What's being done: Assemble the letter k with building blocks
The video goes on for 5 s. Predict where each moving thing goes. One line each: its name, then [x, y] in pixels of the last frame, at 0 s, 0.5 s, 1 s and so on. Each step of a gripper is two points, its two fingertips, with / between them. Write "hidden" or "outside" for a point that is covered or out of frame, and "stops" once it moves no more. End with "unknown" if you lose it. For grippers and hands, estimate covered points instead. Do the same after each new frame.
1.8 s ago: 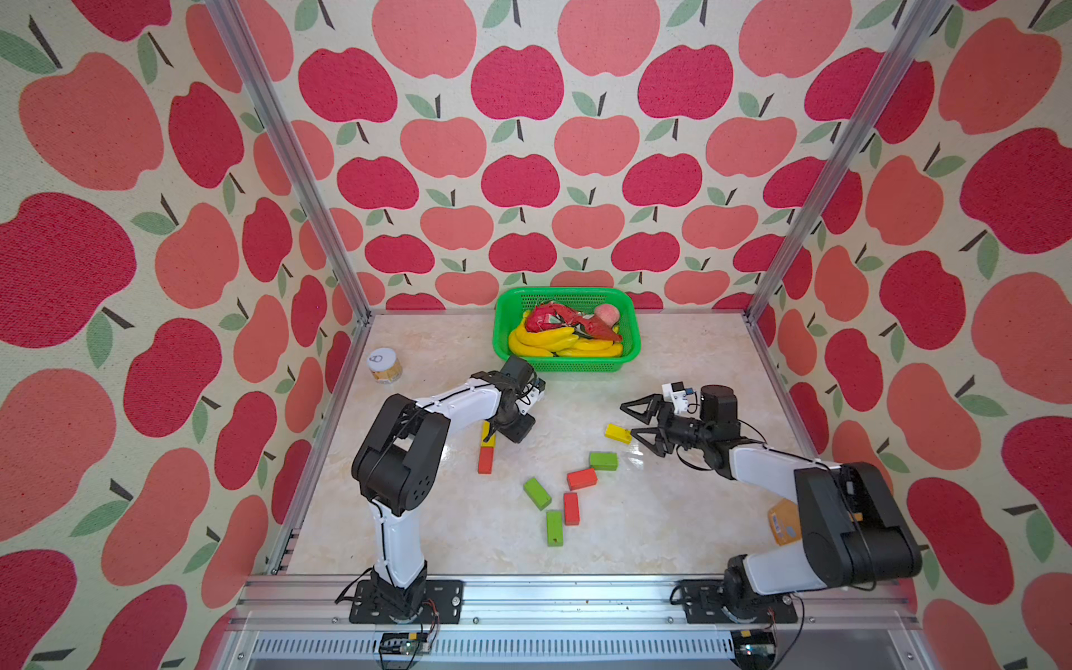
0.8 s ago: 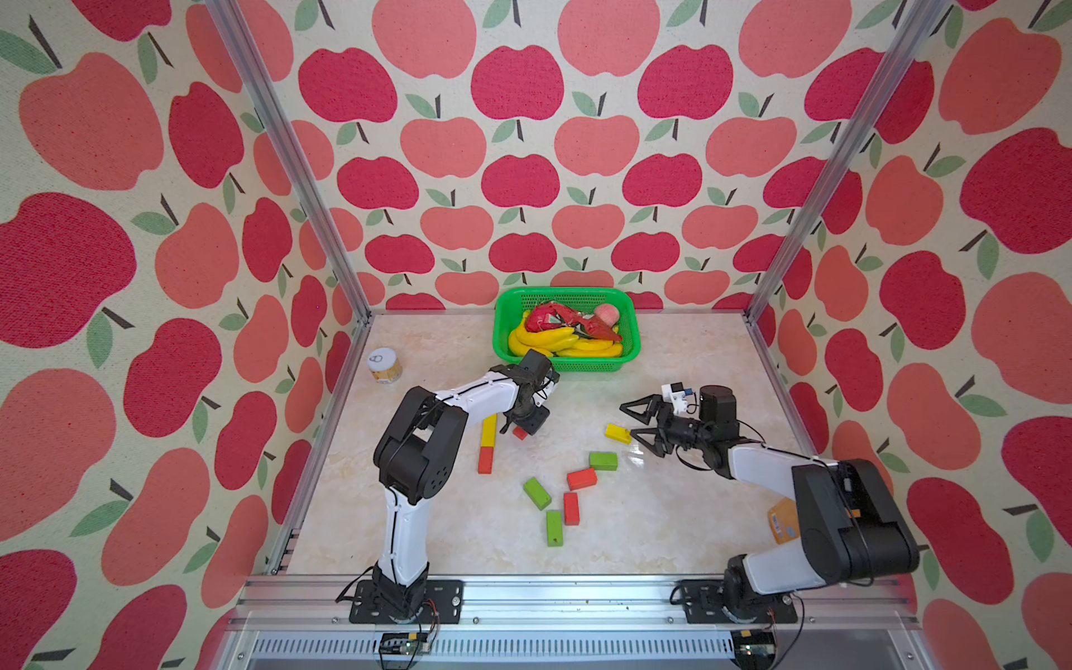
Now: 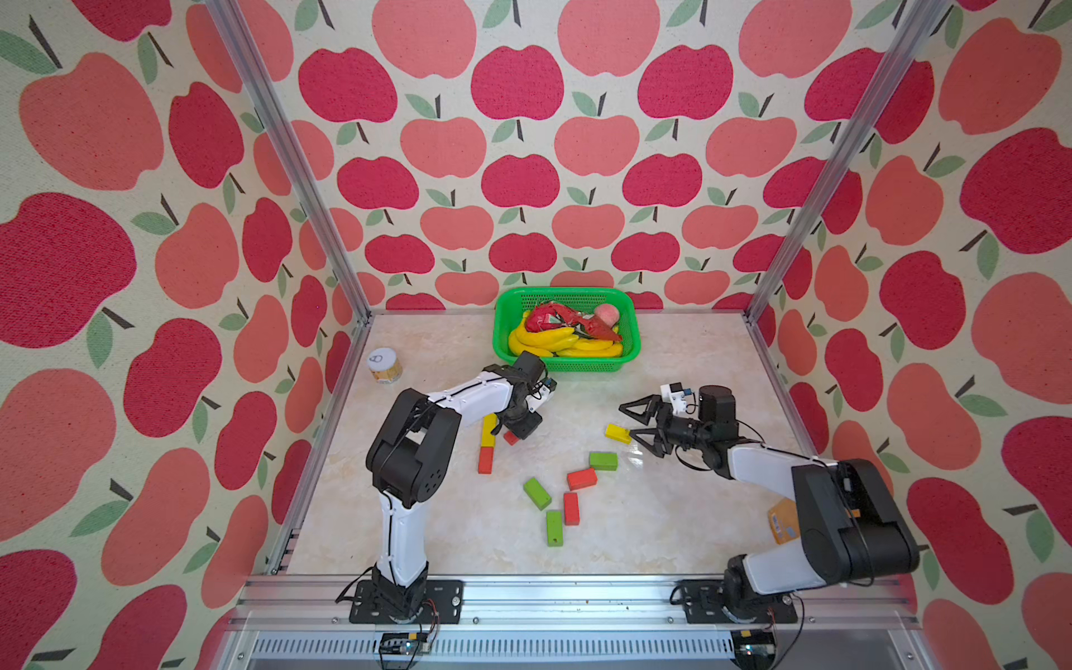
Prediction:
robot's left gripper: [519, 425]/[528, 433] [517, 424]/[526, 432] [515, 419]/[524, 427] [513, 417]/[521, 425] [511, 416]/[521, 424] [511, 415]/[522, 424] [518, 405]/[530, 417] [568, 423]/[578, 439] [598, 430]/[606, 449] [612, 421]/[619, 440] [609, 433]/[613, 443]
robot's right gripper: [620, 408]/[630, 433] [620, 409]/[630, 434] [620, 409]/[629, 434] [619, 410]/[629, 435] [619, 410]/[629, 435] [619, 410]/[629, 435] [619, 410]/[629, 436] [638, 402]/[646, 429] [658, 403]/[664, 431] stops

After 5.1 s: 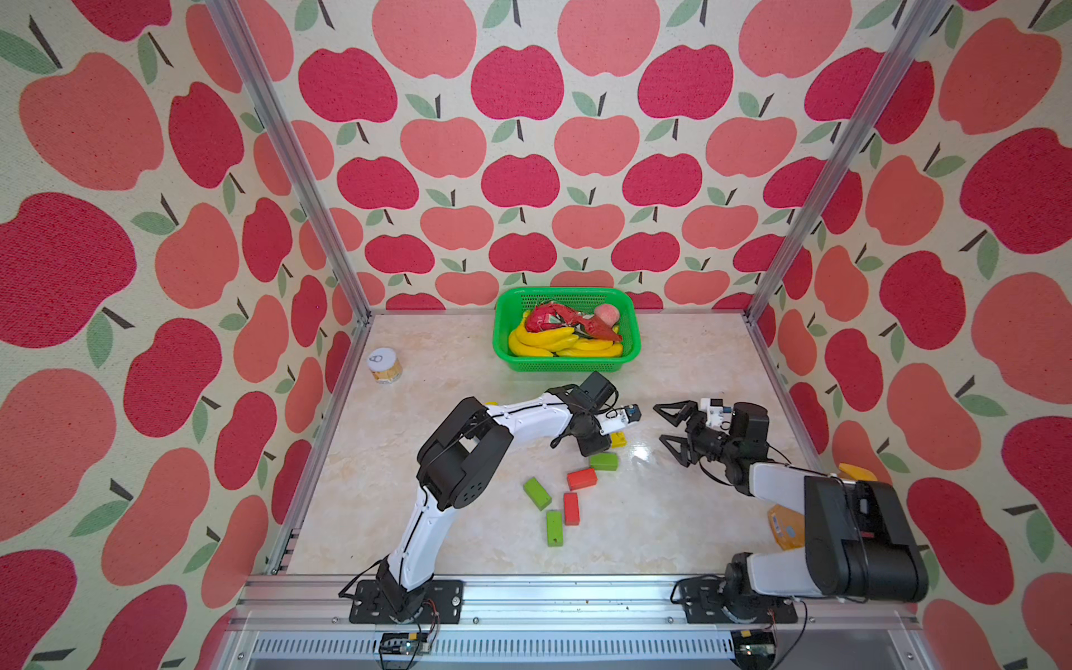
yellow block: [613, 441] [568, 439] [553, 447] [542, 447] [537, 446] [536, 446] [536, 446] [536, 446] [532, 447] [525, 452] [527, 460]
robot's left gripper: [602, 436]/[605, 447] [556, 435]/[562, 446] [541, 446]/[546, 456] [526, 445]/[533, 457] [509, 415]/[538, 446] [484, 440]/[521, 447] [453, 468]/[487, 456] stops
robot's right gripper: [655, 407]/[660, 437] [636, 407]/[645, 434] [612, 410]/[626, 430] [609, 412]/[624, 433] [592, 414]/[614, 427] [547, 420]/[566, 393] [555, 465]/[561, 429] [546, 454]/[548, 424] [542, 451]/[542, 434] [536, 457]/[536, 444] [540, 468]/[541, 455]

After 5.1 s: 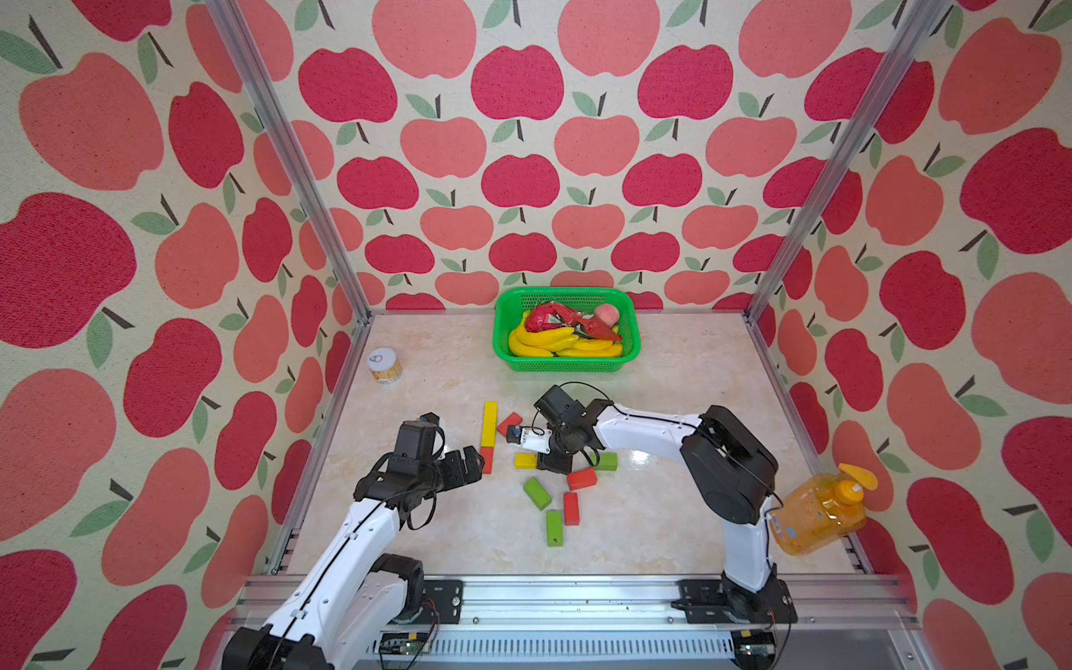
yellow block: [528, 461] [525, 460] [524, 455] [517, 450] [510, 447] stops
robot's right gripper: [539, 468]/[541, 455] [534, 467]/[540, 455] [531, 464]/[538, 452] [524, 461]/[530, 450] [518, 459]/[525, 448] stops

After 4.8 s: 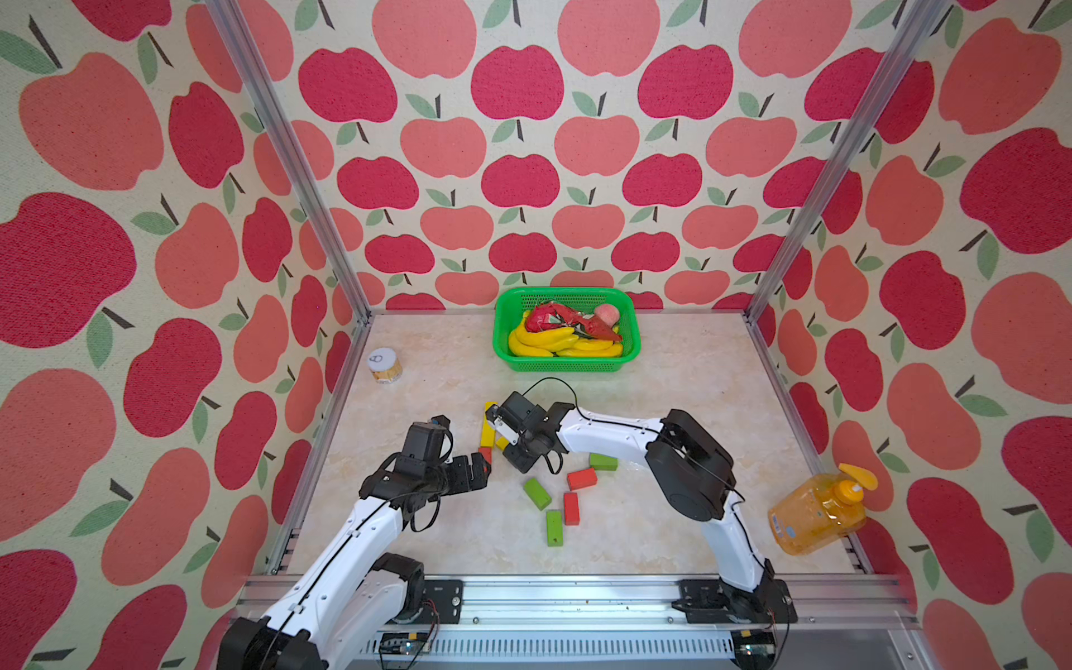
robot's left gripper: [452, 476]/[489, 468] [451, 477]/[489, 469] [462, 467]/[488, 462] [466, 459]/[493, 456] [470, 456]/[495, 454] [476, 457]/[492, 456] [480, 454]/[494, 453] [481, 452]/[494, 451] [474, 446]/[502, 445] [475, 450]/[500, 449] [477, 454]/[500, 454]
robot's right gripper: [513, 459]/[522, 449] [511, 461]/[524, 446] [542, 452]/[559, 435] [571, 447]/[587, 438] [566, 447]/[582, 438] [564, 449]/[580, 441] stops

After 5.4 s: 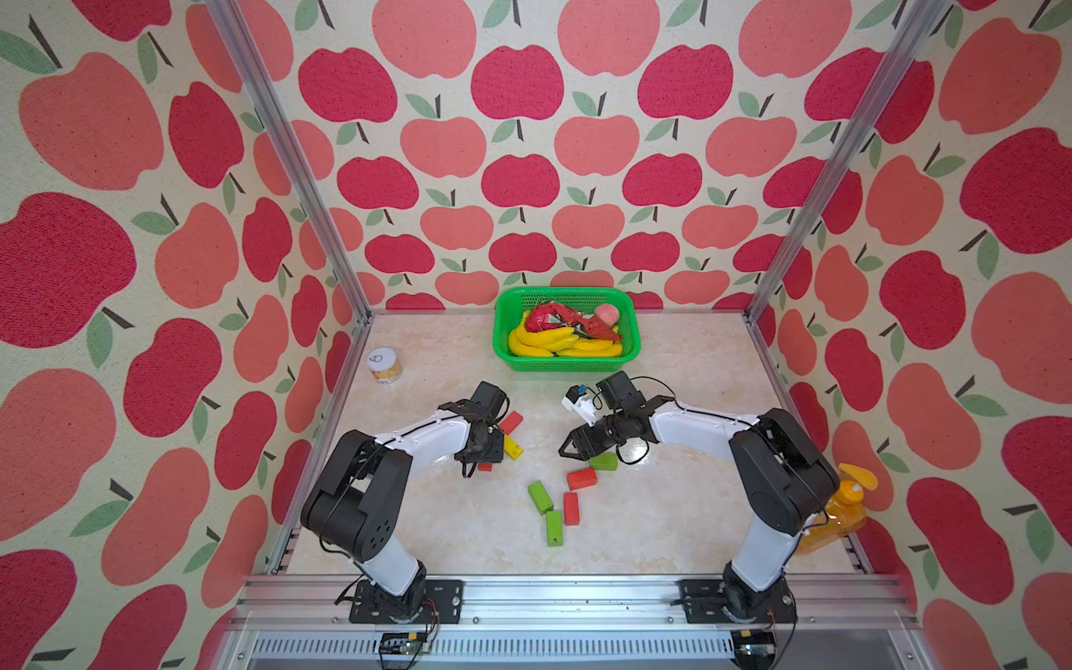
robot's left gripper: [478, 455]/[496, 455] [478, 453]/[495, 453] [478, 452]/[495, 452] [475, 444]/[503, 444] [479, 439]/[506, 439] [509, 445]/[530, 448] [524, 448]/[544, 452] stops
robot's right gripper: [560, 453]/[574, 445] [559, 453]/[573, 445] [559, 453]/[573, 446] [562, 452]/[575, 444] [561, 447]/[575, 439] [567, 441]/[581, 434] [586, 430]/[601, 428] stops

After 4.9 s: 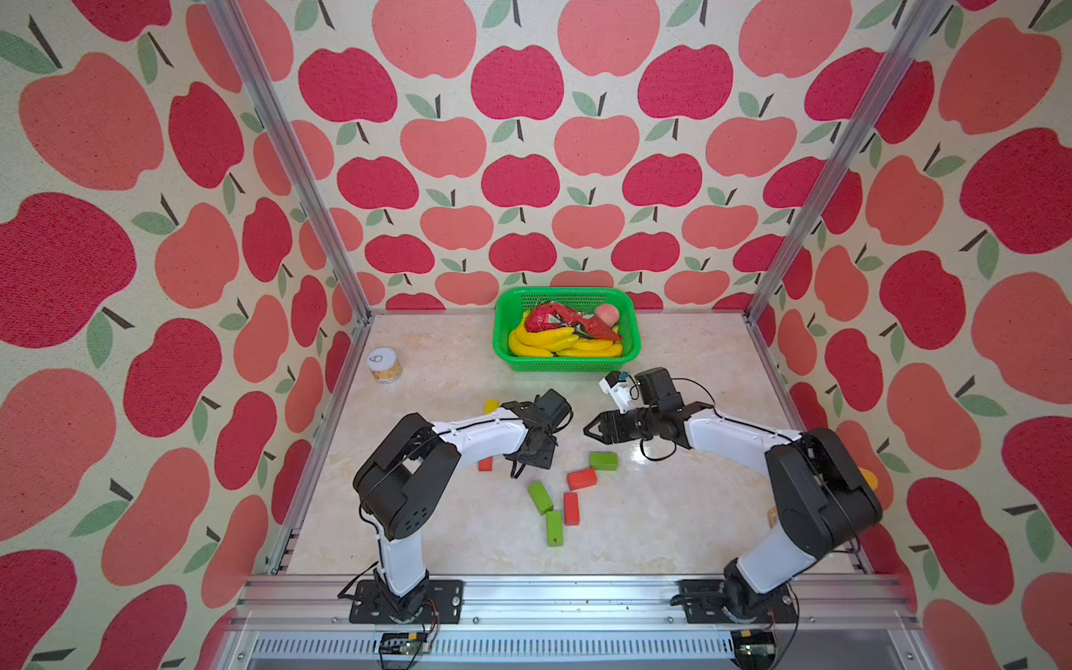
robot's left gripper: [521, 453]/[544, 458] [530, 433]/[552, 438] [524, 416]/[548, 424] [510, 405]/[530, 415] [511, 408]/[529, 420] [511, 409]/[528, 421] [510, 409]/[524, 419] [513, 405]/[524, 414] [512, 404]/[529, 418] [514, 391]/[532, 403] [509, 399]/[529, 411]
robot's right gripper: [585, 431]/[599, 429] [585, 431]/[599, 429] [584, 430]/[599, 427] [584, 429]/[598, 427] [583, 429]/[597, 427] [581, 431]/[594, 429] [580, 432]/[594, 429] [580, 434]/[594, 432] [580, 435]/[593, 432] [574, 416]/[590, 412] [557, 418]/[580, 413]

